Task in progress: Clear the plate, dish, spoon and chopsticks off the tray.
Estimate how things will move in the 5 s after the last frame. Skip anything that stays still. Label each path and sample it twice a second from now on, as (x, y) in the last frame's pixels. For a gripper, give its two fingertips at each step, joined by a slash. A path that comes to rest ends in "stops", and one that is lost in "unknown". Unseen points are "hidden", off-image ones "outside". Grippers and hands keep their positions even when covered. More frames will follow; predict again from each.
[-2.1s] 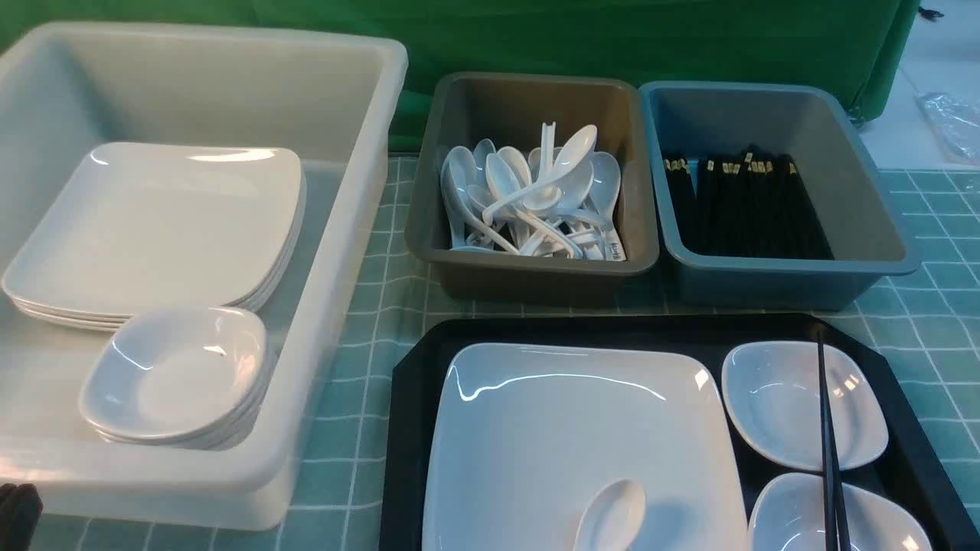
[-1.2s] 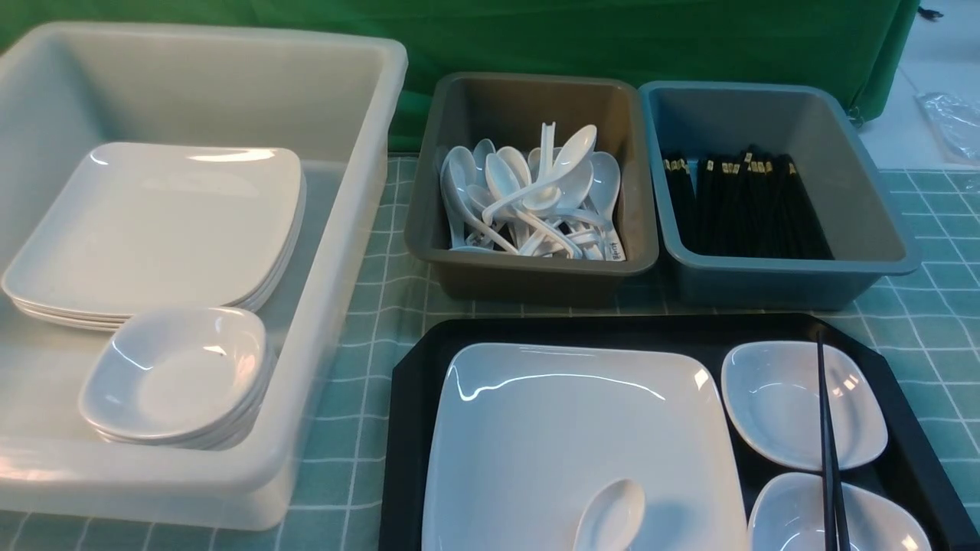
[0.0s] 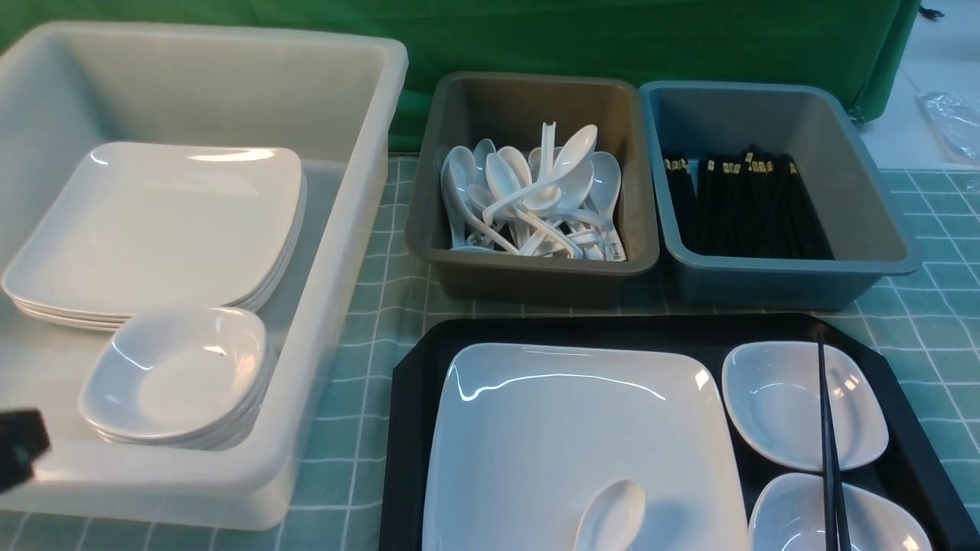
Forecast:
black chopsticks: (831, 456) (831, 456) (831, 456) (833, 449) (827, 423) (816, 269) (796, 110) (733, 207) stops
robot's left gripper: (18, 435)/(21, 434) (99, 528)/(101, 528) (98, 529)/(100, 529) (98, 524)/(100, 524) (98, 517)/(101, 517) (104, 520)/(106, 520) (117, 524)/(120, 524) (176, 486)/(176, 486) (362, 509)/(362, 509) (529, 520)/outside outside
robot's right gripper: outside (836, 451)/(895, 445) (787, 503)/(842, 501) (812, 495)/(822, 495) (818, 423)/(828, 422) (781, 309)/(789, 310) (772, 111)/(778, 115) (753, 133)/(789, 159) outside outside outside

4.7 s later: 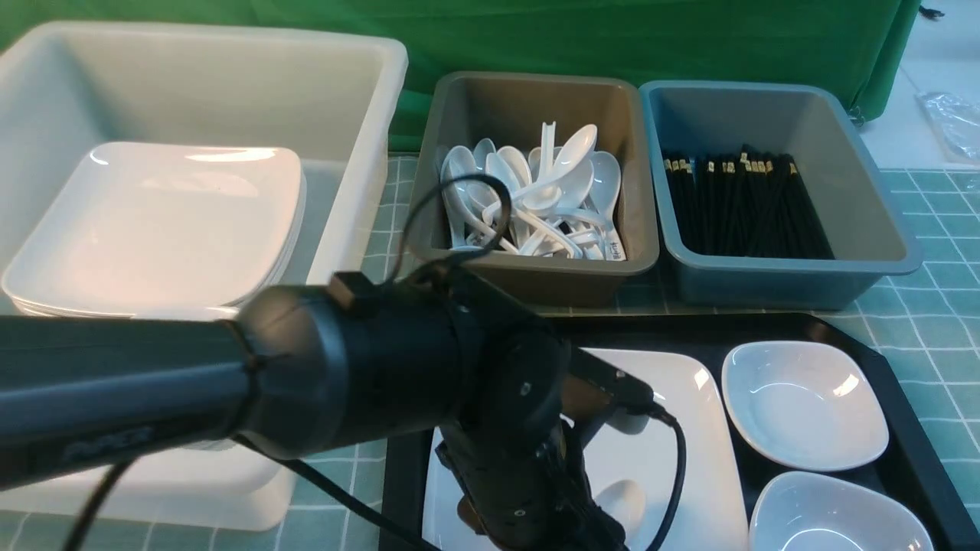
white soup spoon: (606, 530) (612, 534) (639, 343) (643, 154) (550, 142) (505, 183) stops
small white dish: (839, 530) (839, 530) (839, 530) (839, 530) (839, 530) (839, 530) (839, 530) (839, 530) (847, 530) (750, 352) (514, 204)
robot's left gripper: (526, 543)/outside outside (569, 521)/(579, 529) (619, 123)/(631, 126) (535, 113)/(566, 117) (497, 157)/(528, 163) (437, 189)/(438, 189) (291, 291)/(292, 291) (179, 347)/(181, 347) (114, 340)/(116, 340) outside
robot's right gripper: outside outside outside outside outside outside (854, 546)/(896, 516) outside/(798, 539) outside (776, 393)/(784, 387) (482, 153)/(490, 145)

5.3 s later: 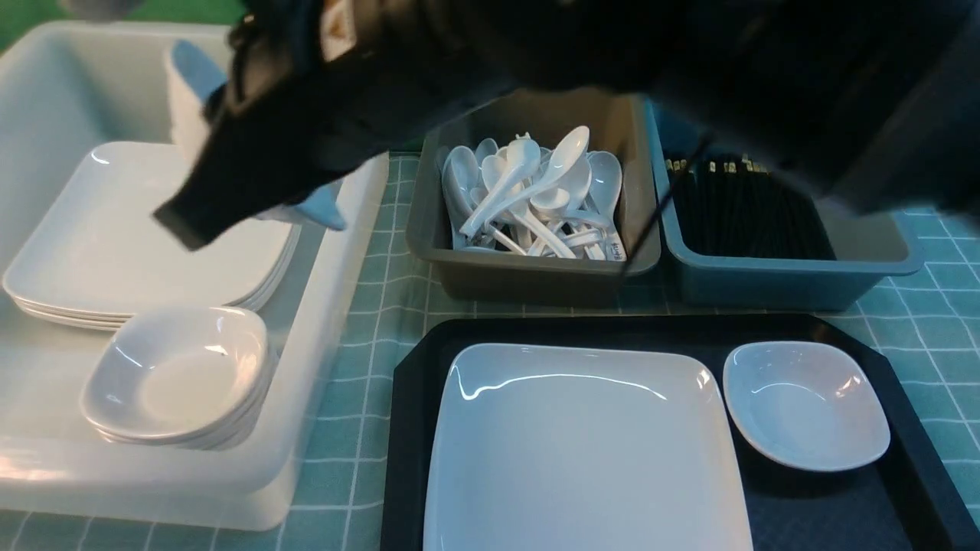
small white dish: (247, 142) (156, 261) (162, 332) (167, 363) stops
small white dish: (804, 404) (804, 404) (804, 404) (804, 404) (804, 404) (804, 404) (818, 399) (769, 263) (361, 227) (212, 289) (175, 347)
robot's left gripper: outside outside outside outside (106, 338)/(108, 339) (100, 339)/(102, 340) (99, 344)/(101, 345) (62, 333)/(64, 334) outside outside outside
robot's right gripper: (207, 111)/(216, 103) (107, 270)/(114, 262) (143, 361)/(179, 306) (333, 253)/(358, 212) (803, 344)/(821, 328) (747, 442)/(792, 400) (750, 421)/(763, 407) (742, 240)/(749, 236) (293, 199)/(300, 193) (136, 268)/(143, 261) (139, 323)/(174, 285)

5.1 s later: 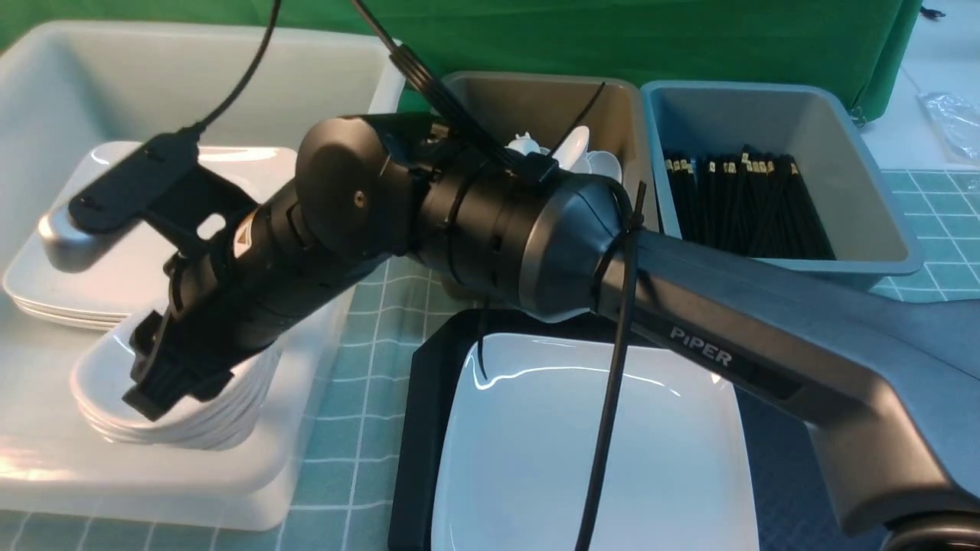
large white square plate: (594, 462) (594, 462) (594, 462) (593, 462) (585, 458) (677, 469) (709, 478) (710, 479) (710, 479) (727, 478) (730, 459)
robot's left gripper: outside outside (111, 371)/(113, 371) (208, 379)/(210, 380) (272, 371)/(274, 372) (348, 431)/(350, 432) (492, 471)/(493, 472) (547, 370)/(575, 383) (528, 382)/(590, 399) (574, 406)/(591, 411) (603, 357)/(608, 358)
robot's right gripper: (140, 336)/(180, 292) (446, 150)/(452, 144) (824, 361)/(838, 359) (730, 511)/(779, 504) (728, 517)/(746, 515) (847, 520)/(864, 521) (872, 530)/(939, 524) outside outside stops

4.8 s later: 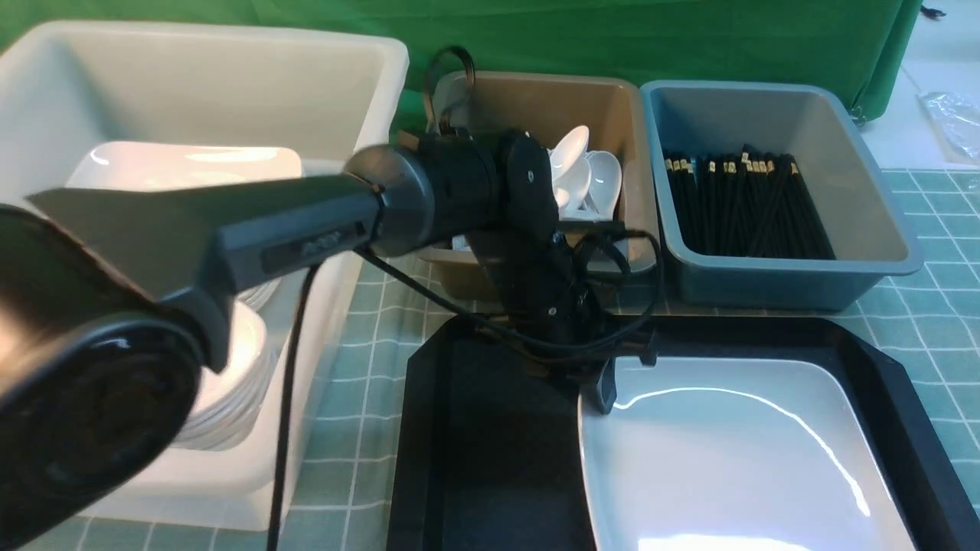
large white square plate: (740, 478) (717, 432) (686, 373) (599, 257) (354, 86) (122, 44) (112, 112) (131, 164) (140, 189) (161, 210) (173, 213)
robot's left gripper: (585, 397)/(598, 400) (609, 302)/(611, 302) (578, 235)/(581, 235) (474, 125)/(477, 124) outside outside outside outside outside outside/(3, 246) outside/(13, 229)

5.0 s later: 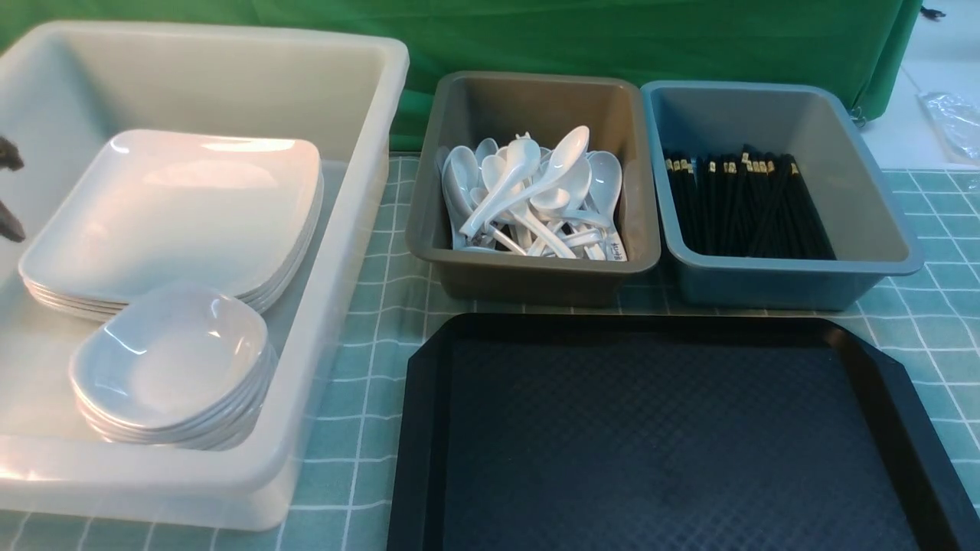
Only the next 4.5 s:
robot's left gripper: outside/(13, 229) (179, 34)/(180, 34) (35, 103)/(36, 103) (60, 379)/(62, 380) (41, 347)/(43, 348) outside/(1, 346) (16, 487)/(19, 487) (23, 497)/(26, 497) stops

